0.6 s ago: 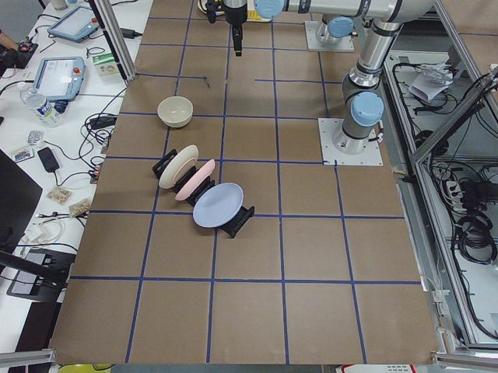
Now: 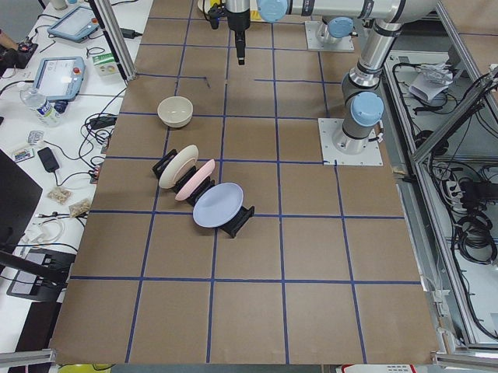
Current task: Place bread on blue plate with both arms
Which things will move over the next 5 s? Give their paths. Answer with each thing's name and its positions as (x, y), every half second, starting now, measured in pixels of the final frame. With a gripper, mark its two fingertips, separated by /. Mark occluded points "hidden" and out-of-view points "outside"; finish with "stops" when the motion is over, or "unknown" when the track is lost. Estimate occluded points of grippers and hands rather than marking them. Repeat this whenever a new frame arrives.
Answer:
blue plate: (218, 205) (218, 205) (218, 205) (218, 205) (218, 205) (218, 205) (222, 207) (228, 203) (238, 191) (249, 178) (249, 150)
left gripper: (241, 64)/(241, 61) (244, 109)/(247, 104) (247, 153)/(253, 147) (247, 199)/(254, 192) (245, 209)/(252, 202) (243, 217)/(251, 210) (244, 214)/(249, 209) (246, 211)/(250, 207) (250, 204)/(253, 200) (254, 197)/(257, 194) (247, 174)/(250, 171)

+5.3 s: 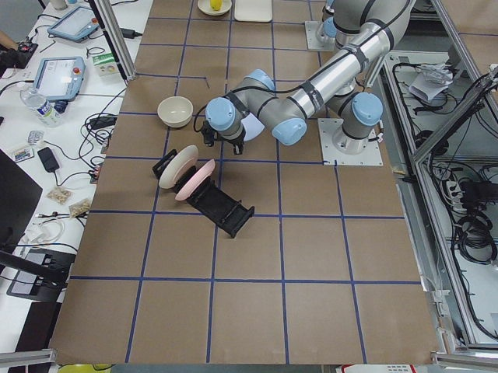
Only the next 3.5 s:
blue plate: (244, 127) (233, 102) (223, 78) stops
yellow ridged bread: hidden hidden (236, 16) hidden hidden hidden (224, 76) (225, 78)
left gripper: (237, 154)/(240, 152) (230, 126)/(232, 123) (222, 97)/(224, 95) (221, 94)/(222, 91) (221, 99)/(222, 94) (224, 88)/(225, 83) (229, 74)/(229, 69) (233, 63)/(233, 59)
right gripper: outside outside (232, 18)/(232, 13) (230, 32)/(230, 27) (227, 49)/(227, 44) (224, 67)/(224, 62) (222, 69)/(222, 65) (221, 58)/(221, 54)

